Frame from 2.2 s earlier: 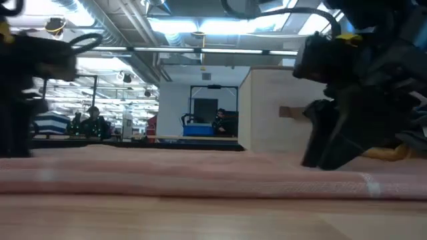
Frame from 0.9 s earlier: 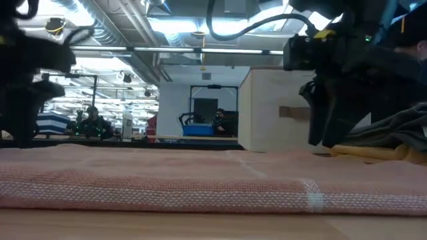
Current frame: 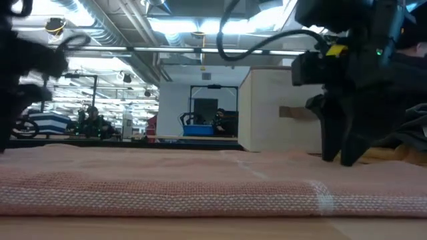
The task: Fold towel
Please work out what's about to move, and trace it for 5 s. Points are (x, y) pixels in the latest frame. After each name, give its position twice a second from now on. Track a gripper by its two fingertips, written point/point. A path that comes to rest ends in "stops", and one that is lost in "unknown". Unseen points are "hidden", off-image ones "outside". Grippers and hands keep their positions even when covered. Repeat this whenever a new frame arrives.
pink towel: (200, 177) (198, 176) (195, 171) (185, 146) (176, 120) (186, 100) (199, 110) (197, 152) (197, 158) (197, 159) (195, 162)
left gripper: (0, 159)/(0, 153) (0, 158)/(0, 153) (3, 150)/(3, 145) (20, 111)/(21, 106) (37, 72)/(38, 66) outside outside (1, 136)/(3, 132) (15, 135)/(26, 131) (66, 135)/(75, 132) (42, 146)/(53, 143)
right gripper: (346, 165)/(328, 161) (341, 167)/(329, 161) (335, 160)/(328, 154) (322, 121)/(319, 116) (309, 82)/(311, 77) outside outside (334, 135)/(333, 130) (331, 134)/(325, 130) (339, 138)/(333, 136) (337, 147)/(349, 146)

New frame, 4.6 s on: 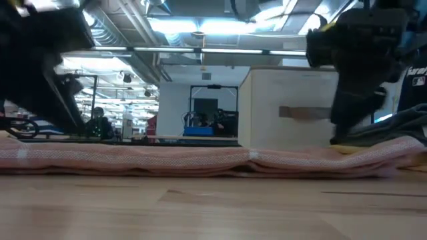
pink towel: (197, 159) (194, 163) (195, 165) (197, 165) (199, 165) (200, 164) (192, 157) (167, 147) (153, 145) (153, 144) (152, 141)
dark grey towel: (394, 131) hidden hidden (390, 139) (390, 139) (390, 141) stops
left gripper: (76, 135)/(85, 132) (34, 149)/(44, 145) (21, 155)/(35, 151) (27, 155)/(45, 150) (38, 140)/(53, 137) (116, 127)/(125, 123) (169, 143)/(176, 138) (173, 154)/(182, 150) (129, 146)/(139, 142) (95, 144)/(106, 140) (88, 149)/(99, 145)
right gripper: (340, 139)/(335, 137) (336, 149)/(352, 149) (321, 150)/(358, 154) (314, 146)/(357, 156) (316, 155)/(345, 161) (309, 160)/(324, 161) (274, 123)/(287, 124) (242, 65)/(251, 73) (234, 43)/(239, 53) (223, 37)/(228, 47) (205, 27)/(210, 36)

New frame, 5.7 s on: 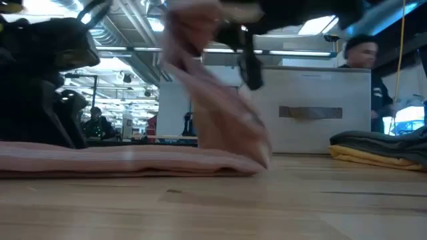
pink towel: (150, 137) (137, 137) (124, 138) (110, 143) (97, 148) (101, 154) (104, 159) (108, 162) (112, 162) (121, 163) (133, 165)
left gripper: (79, 156)/(89, 152) (35, 149)/(43, 145) (0, 144)/(7, 140) outside outside outside outside (13, 126)/(36, 125) (46, 140)/(59, 139) (45, 144)/(57, 142) (62, 142)/(74, 139)
right gripper: (180, 13)/(185, 21) (147, 36)/(151, 45) (117, 55)/(121, 67) (100, 64)/(106, 84) (83, 73)/(90, 101) (85, 104)/(91, 120) (86, 135)/(92, 139) (109, 150)/(114, 147) (163, 141)/(168, 141) (187, 141)/(192, 139) (240, 132)/(250, 130)

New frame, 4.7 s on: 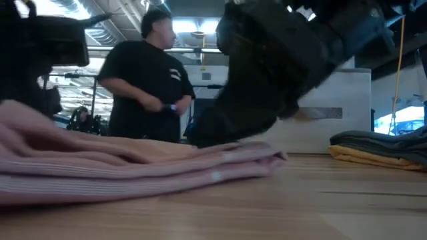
pink towel: (127, 163) (138, 166) (149, 169) (144, 171) (129, 172) (113, 174) (107, 175) (107, 175) (109, 175) (126, 166) (141, 160)
dark grey towel: (388, 143) (388, 143) (388, 143) (373, 141) (348, 137) (324, 133) (314, 132) stops
yellow towel: (387, 159) (387, 159) (387, 159) (374, 158) (353, 156) (332, 155) (324, 154) stops
left gripper: (37, 143)/(50, 140) (78, 141)/(90, 138) (120, 139)/(130, 136) (137, 133)/(145, 129) (136, 123)/(143, 119) (136, 113)/(141, 109) (130, 125)/(138, 120) (130, 143)/(140, 137) (128, 135)/(137, 131) (138, 97)/(144, 91) (150, 76)/(154, 69)
right gripper: (188, 143)/(193, 140) (274, 125)/(287, 123) (359, 107)/(380, 107) (372, 99)/(391, 99) (337, 98)/(346, 96) (301, 97)/(302, 94) (284, 108)/(281, 104) (277, 113)/(273, 108) (277, 105)/(273, 100) (252, 62)/(251, 46) (219, 47)/(226, 40)

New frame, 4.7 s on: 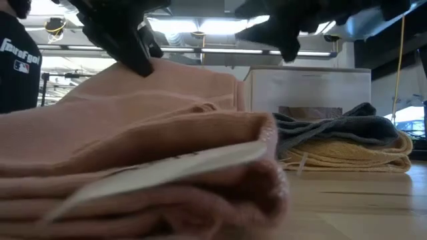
pink towel: (137, 160) (143, 160) (143, 160) (205, 131) (266, 102) (318, 90) (329, 98) (334, 109) (342, 112) stops
left gripper: (147, 76)/(151, 69) (153, 75)/(157, 69) (153, 74)/(157, 67) (196, 43)/(198, 42) (240, 12)/(240, 17) (269, 0)/(269, 3) (279, 12)/(277, 14) (271, 32)/(267, 41) (264, 41)/(260, 51) (264, 57)/(257, 68) (264, 63)/(259, 69)
right gripper: (234, 35)/(235, 13) (209, 55)/(220, 59) (209, 67)/(218, 69) (256, 39)/(263, 40) (302, 11)/(308, 12) (338, 0)/(343, 0) (339, 17)/(345, 14) (342, 32)/(349, 27) (348, 33)/(354, 29) stops

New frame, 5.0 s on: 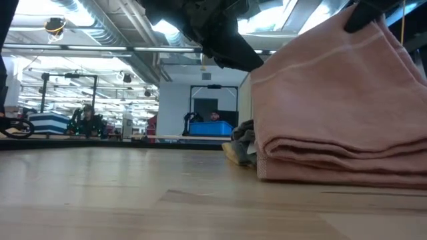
pink towel: (344, 112) (338, 108) (333, 103) (326, 101) (316, 103) (305, 106) (297, 109) stops
dark grey towel: (314, 137) (313, 137) (313, 137) (311, 137) (305, 137) (299, 136) (294, 135) stops
yellow towel: (324, 154) (324, 154) (324, 154) (322, 154) (316, 153) (310, 153) (305, 152) stops
left gripper: (264, 63)/(259, 69) (259, 58)/(255, 63) (254, 52)/(250, 57) (248, 53)/(246, 56) (241, 77)/(242, 78) (234, 102)/(237, 100) (224, 114)/(228, 112) (200, 78)/(202, 79) (177, 42)/(175, 47) (147, 36)/(144, 41) (115, 39)/(112, 43)
right gripper: (346, 31)/(353, 27) (339, 33)/(346, 29) (331, 35)/(338, 31) (323, 41)/(331, 38) (315, 65)/(323, 62) (307, 89)/(315, 87) (302, 102)/(311, 101) (312, 72)/(319, 74) (322, 43)/(327, 47) (324, 37)/(328, 41) (324, 37)/(328, 40)

